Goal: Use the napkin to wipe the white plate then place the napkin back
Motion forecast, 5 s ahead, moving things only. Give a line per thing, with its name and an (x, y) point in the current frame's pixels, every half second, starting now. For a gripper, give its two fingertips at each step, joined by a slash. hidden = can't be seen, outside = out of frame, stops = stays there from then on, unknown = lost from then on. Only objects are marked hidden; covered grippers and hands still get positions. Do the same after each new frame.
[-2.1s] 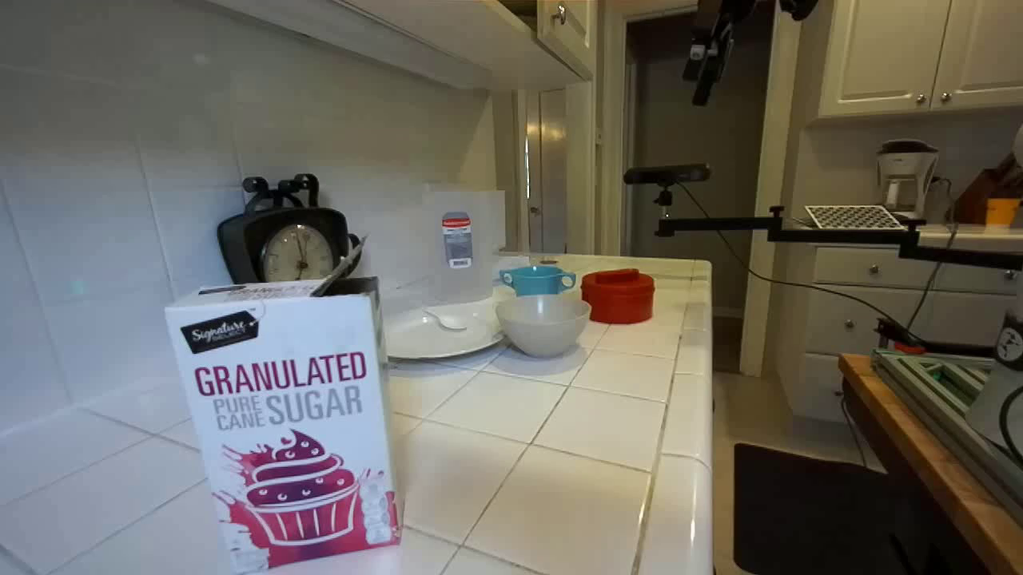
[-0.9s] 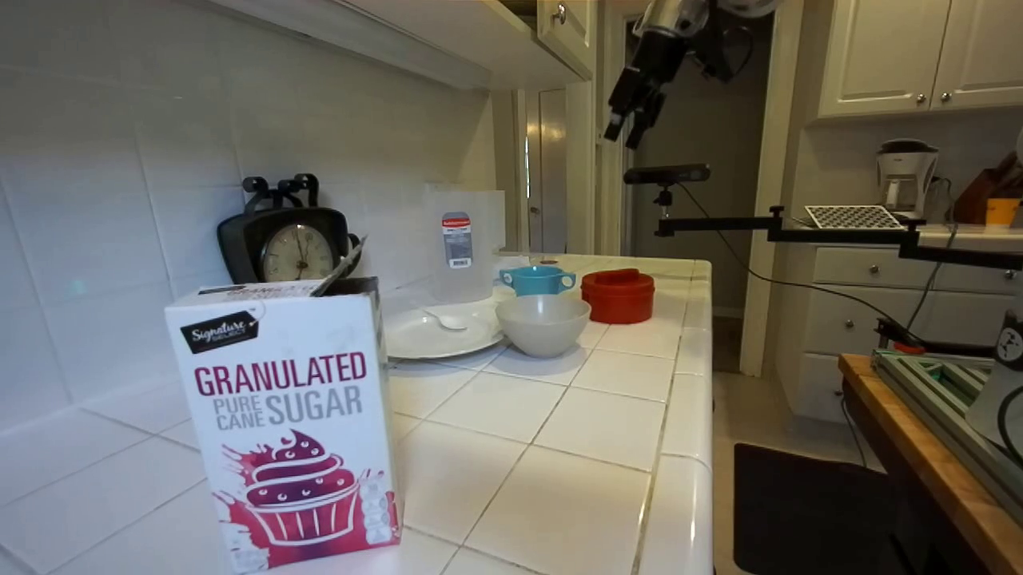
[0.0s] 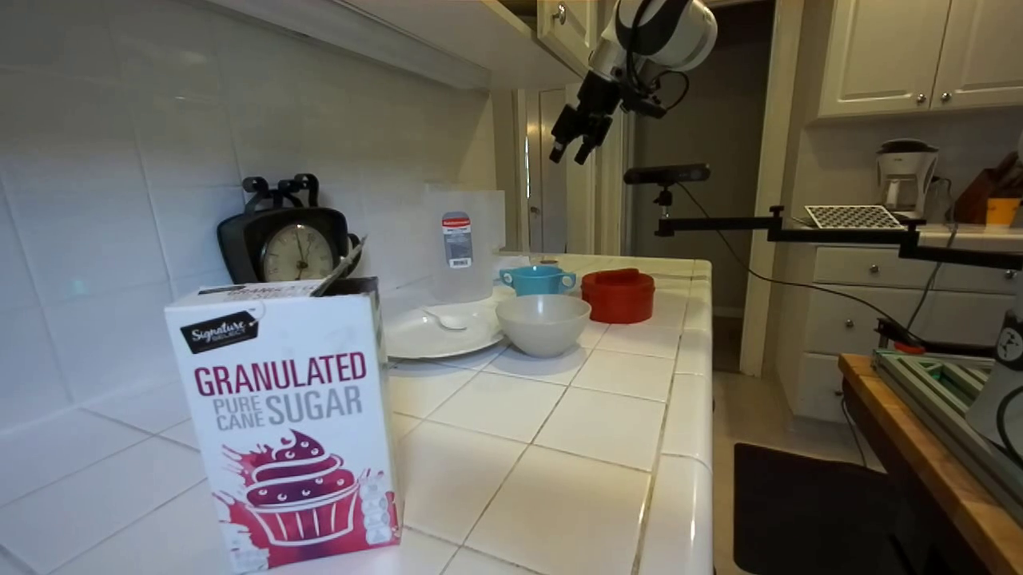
gripper: (577, 162)/(554, 161) (572, 183)/(550, 187) (560, 198)/(539, 203) (539, 216)/(518, 219) (528, 226)/(507, 228) (519, 240)/(499, 243) (514, 249)/(496, 255) (510, 259)/(494, 266) (503, 263)/(495, 267) (499, 260)/(498, 260) (506, 240)/(506, 240)

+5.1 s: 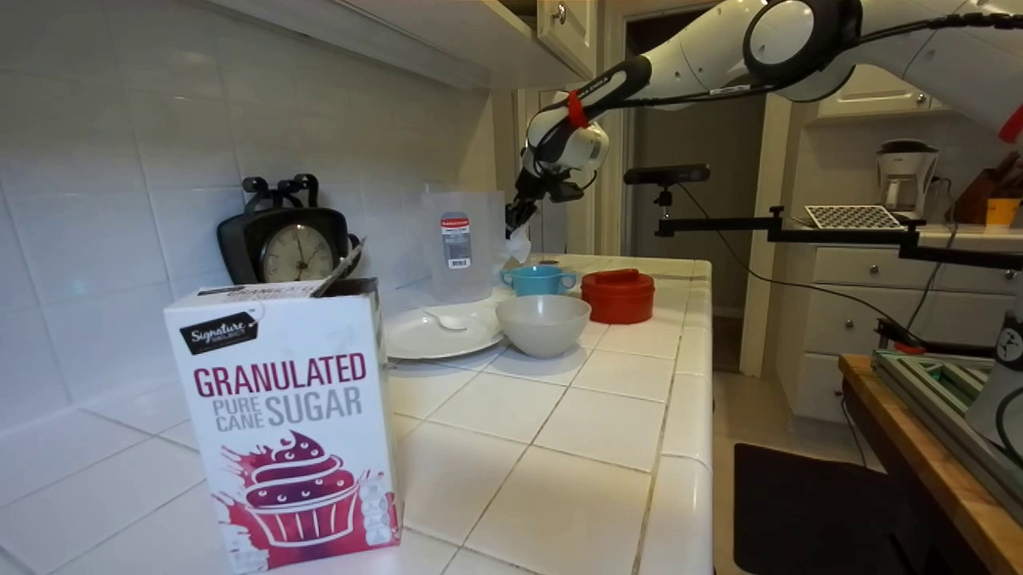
white paper napkin: (504, 251) (509, 234) (528, 209) (549, 192) (551, 190) (529, 198) (515, 206) (502, 222) (469, 253) (445, 282) (438, 307)
gripper: (506, 237)/(506, 237) (512, 218)/(512, 218) (538, 194)/(538, 194) (560, 173)/(559, 173) (568, 169)/(568, 169) (538, 172)/(538, 172) (526, 191)/(526, 190) (520, 202)/(520, 202) (485, 229)/(485, 229) (452, 258)/(452, 258) (438, 289)/(438, 289)

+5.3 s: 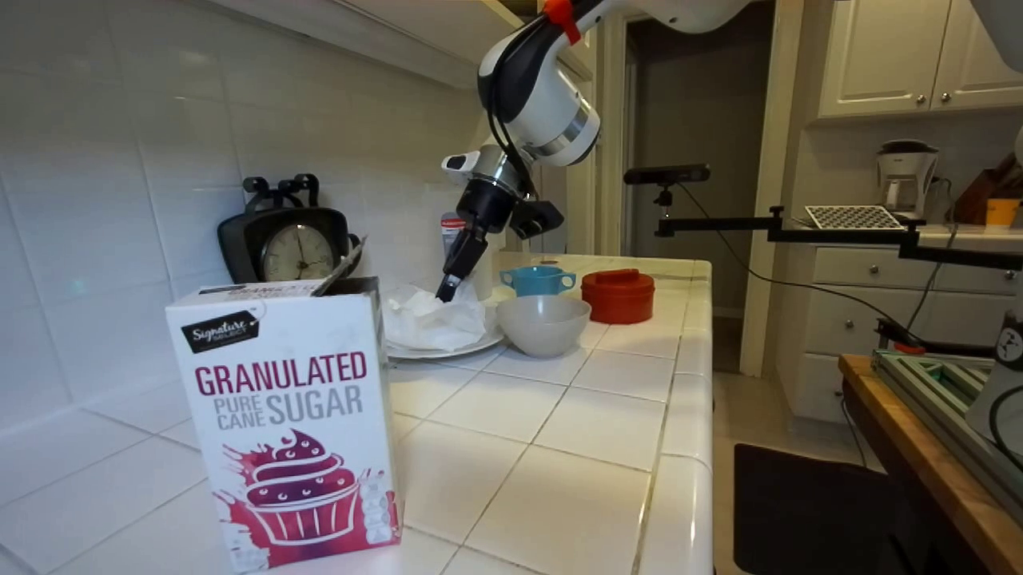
white paper napkin: (435, 321) (437, 324) (439, 326) (440, 329) (440, 330) (438, 330) (435, 330) (431, 329) (430, 329) (455, 329) (435, 327)
gripper: (442, 301)/(442, 301) (447, 314)/(448, 314) (449, 315)/(450, 315) (449, 320)/(450, 320) (454, 329)/(455, 329) (436, 321)/(436, 321) (437, 334)/(437, 334) (437, 328)/(437, 328) (426, 327)/(426, 327) (462, 337)/(463, 338) (435, 321)/(435, 321)

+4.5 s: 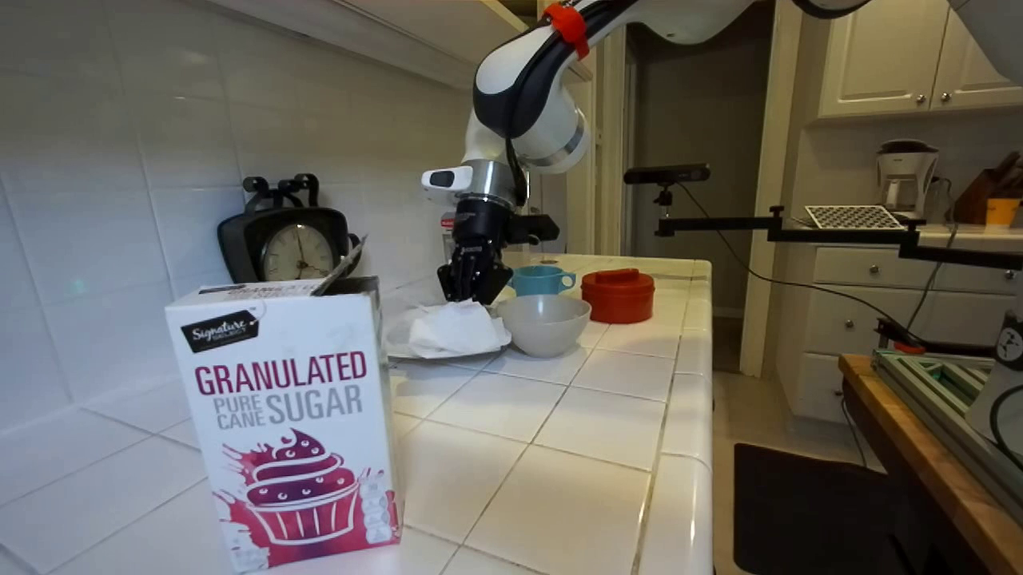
white paper napkin: (457, 329) (434, 327) (428, 327) (452, 329) (446, 327) (445, 326) (445, 325) (440, 307) (447, 257) (483, 234) (513, 236)
gripper: (462, 336)/(462, 336) (432, 321)/(433, 321) (428, 339)/(428, 339) (458, 322)/(458, 322) (447, 332)/(447, 332) (414, 324)/(414, 325) (435, 334)/(435, 334) (445, 287)/(445, 287) (450, 226)/(451, 226) (493, 206)/(493, 206) (532, 217)/(532, 217)

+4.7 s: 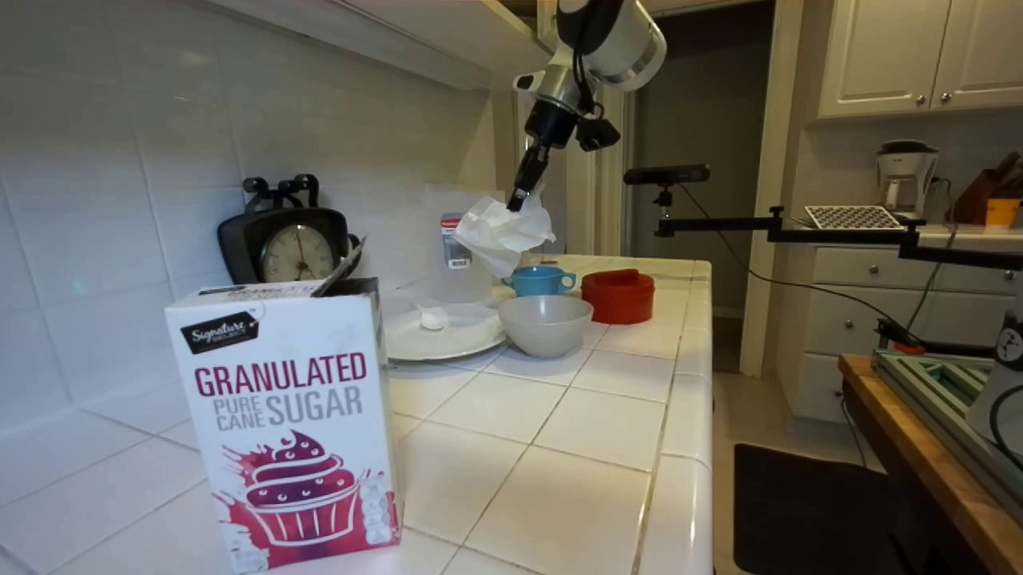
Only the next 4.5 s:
white paper napkin: (504, 232) (522, 240) (540, 248) (553, 255) (546, 260) (539, 266) (534, 270) stops
gripper: (512, 210)/(512, 210) (545, 219)/(545, 219) (560, 231)/(560, 231) (563, 247)/(563, 247) (564, 270)/(564, 270) (560, 283)/(560, 283) (548, 273)/(543, 277) (554, 227)/(542, 234) (571, 183)/(565, 186) (573, 184)/(567, 186)

